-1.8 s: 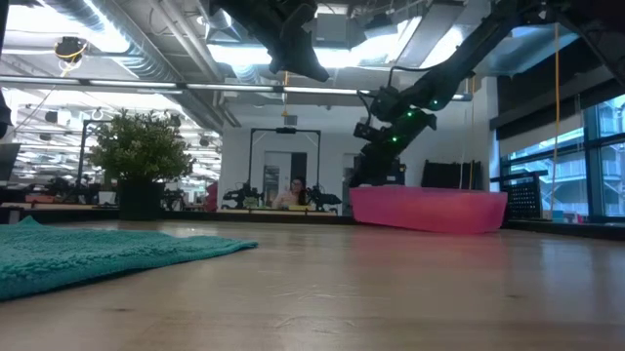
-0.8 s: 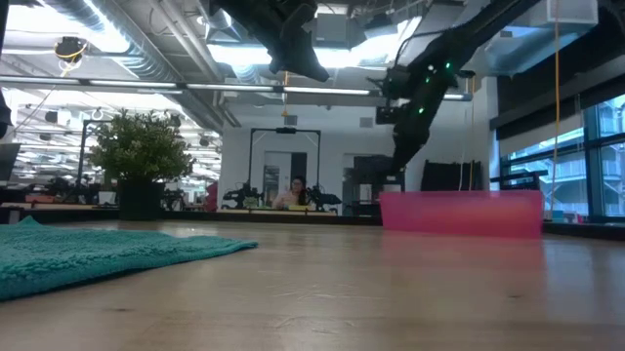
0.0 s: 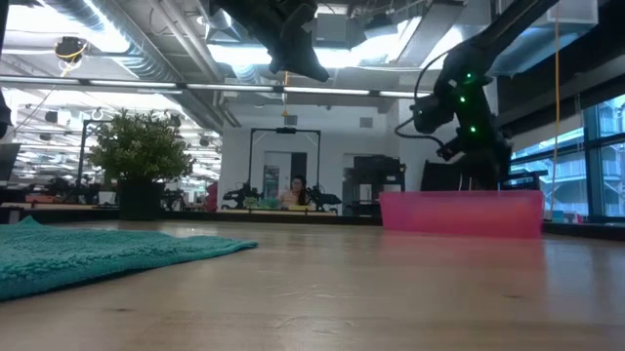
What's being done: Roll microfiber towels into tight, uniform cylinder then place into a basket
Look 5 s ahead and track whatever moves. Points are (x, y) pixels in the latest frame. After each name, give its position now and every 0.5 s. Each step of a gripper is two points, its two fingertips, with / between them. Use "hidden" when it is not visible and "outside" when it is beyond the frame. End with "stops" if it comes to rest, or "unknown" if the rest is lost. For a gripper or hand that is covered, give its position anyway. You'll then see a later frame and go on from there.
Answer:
pink plastic basket: (461, 214) (468, 214) (476, 214) (478, 214) (478, 214) (478, 213) (476, 213) stops
robot's right gripper: (494, 198)/(504, 181) (485, 197)/(497, 178) (466, 198)/(480, 182) (443, 190)/(454, 173) (451, 191)/(461, 182) (452, 207)/(463, 192) (442, 198)/(453, 182) (421, 171)/(436, 157) (383, 158)/(395, 162) (362, 118)/(359, 142) (346, 121)/(347, 144)

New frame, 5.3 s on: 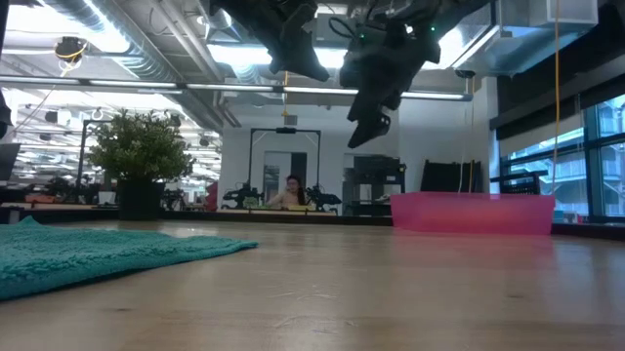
robot's left gripper: (326, 77)/(327, 77) (271, 75)/(272, 75) (172, 49)/(173, 48) (149, 40)/(150, 39) (142, 39)/(144, 38) (99, 56)/(111, 52) (31, 102)/(41, 103) (27, 184)/(36, 185) (36, 209)/(46, 212) (36, 222)/(47, 225) (24, 223)/(35, 226)
robot's right gripper: (350, 119)/(349, 145) (362, 97)/(359, 123) (364, 86)/(352, 113) (365, 73)/(349, 105) (366, 72)/(349, 105) (351, 57)/(331, 93) (310, 62)/(304, 110) (303, 62)/(301, 109) stops

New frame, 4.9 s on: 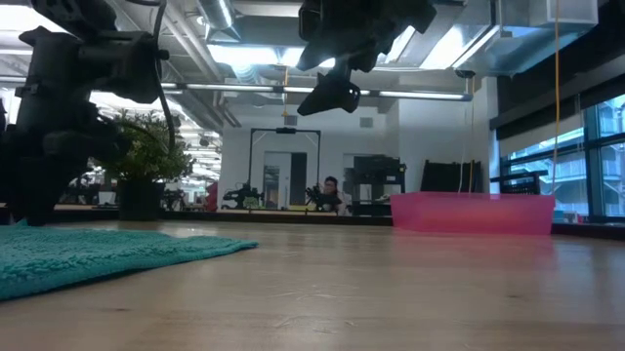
teal microfiber towel: (73, 252) (79, 250) (107, 244) (144, 227) (177, 214) (187, 210) (185, 207) (180, 204) (176, 200) (171, 199) (167, 197)
robot's left gripper: (25, 223)/(36, 226) (27, 227)/(27, 228) (110, 177)/(110, 177) (172, 123)/(172, 123) (189, 113)/(189, 113) (202, 112)/(202, 112) (203, 107)/(203, 107) (195, 101)/(195, 101) (177, 100)/(177, 100) (169, 103)/(169, 103) (172, 99)/(172, 99)
robot's right gripper: (302, 66)/(301, 111) (302, 66)/(301, 111) (281, 65)/(286, 103) (260, 69)/(267, 107) (223, 120)/(237, 149) (232, 168)/(248, 195) (292, 210)/(298, 238) (300, 214)/(306, 243) (313, 229)/(317, 244) (318, 210)/(319, 210) (327, 151)/(327, 151)

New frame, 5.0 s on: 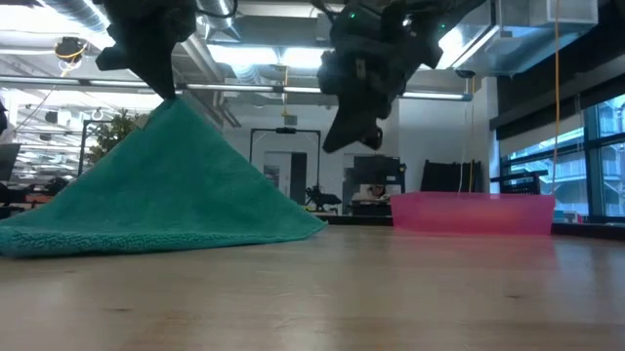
teal microfiber towel: (167, 197) (167, 197) (168, 197) (169, 197) (170, 197) (207, 174) (244, 152) (266, 149) (260, 174) (248, 198) (244, 212)
robot's left gripper: (172, 99)/(172, 99) (172, 99)/(172, 99) (172, 99)/(172, 99) (172, 99)/(172, 99) (170, 99)/(170, 99) (182, 86)/(182, 86) (211, 47)/(211, 47) (210, 45)/(210, 45) (134, 88)/(134, 88) (117, 122)/(117, 122) (133, 165)/(133, 165)
robot's right gripper: (327, 151)/(327, 151) (295, 143)/(297, 150) (267, 182)/(272, 192) (276, 199)/(279, 209) (312, 229)/(313, 236) (309, 167)/(309, 167) (327, 108)/(327, 108) (346, 90)/(346, 90) (399, 147)/(399, 147) (391, 168)/(391, 168) (358, 198)/(357, 198)

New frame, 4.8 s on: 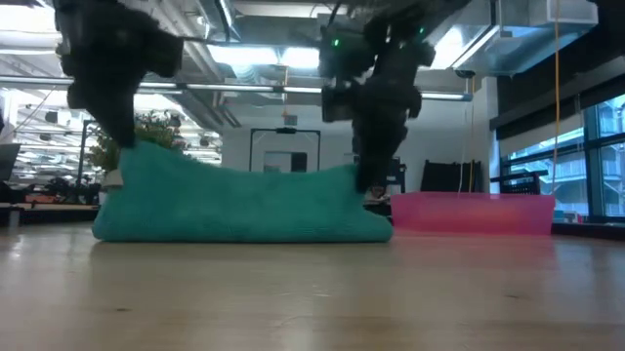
teal microfiber towel: (242, 211) (247, 213) (252, 216) (250, 221) (251, 225) (255, 227) (260, 229) stops
robot's left gripper: (130, 147)/(130, 147) (140, 174)/(140, 174) (151, 175)/(151, 175) (155, 186)/(155, 186) (168, 185)/(176, 184) (173, 217)/(179, 216) (163, 240)/(169, 238) (205, 185)/(211, 181) (164, 228)/(169, 228) (157, 239)/(162, 238) (179, 232)/(185, 227)
robot's right gripper: (363, 189)/(363, 189) (351, 197)/(351, 197) (342, 200)/(342, 200) (339, 199)/(339, 199) (334, 195)/(335, 198) (353, 210)/(352, 221) (347, 223)/(350, 225) (342, 188)/(345, 195) (362, 219)/(364, 225) (351, 229)/(354, 232) (334, 219)/(339, 222)

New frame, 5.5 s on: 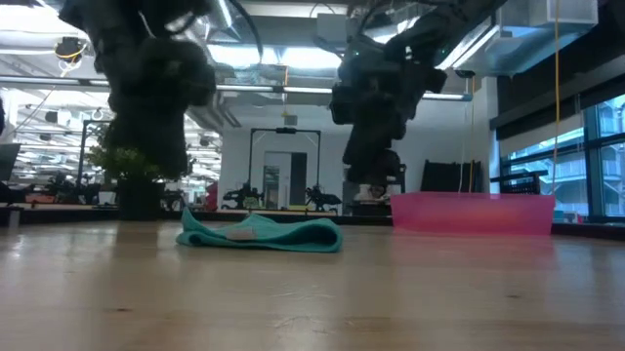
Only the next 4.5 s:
teal microfiber towel: (261, 234) (261, 234) (261, 234) (261, 234) (261, 234) (261, 234) (259, 234) (262, 230) (273, 221) (285, 211)
robot's left gripper: (176, 180)/(181, 174) (169, 145)/(173, 138) (175, 149)/(180, 139) (170, 148)/(175, 137) (169, 148)/(173, 137) (164, 151)/(168, 140) (162, 152)/(164, 142) (160, 153)/(161, 144) (155, 155)/(157, 146) (155, 155)/(157, 146)
robot's right gripper: (346, 165)/(349, 180) (360, 153)/(360, 175) (363, 147)/(365, 172) (353, 170)/(370, 189) (350, 201)/(373, 219) (326, 214)/(352, 235) (318, 229)/(345, 248) (308, 219)/(310, 221) (294, 184)/(295, 185) (296, 174)/(297, 175)

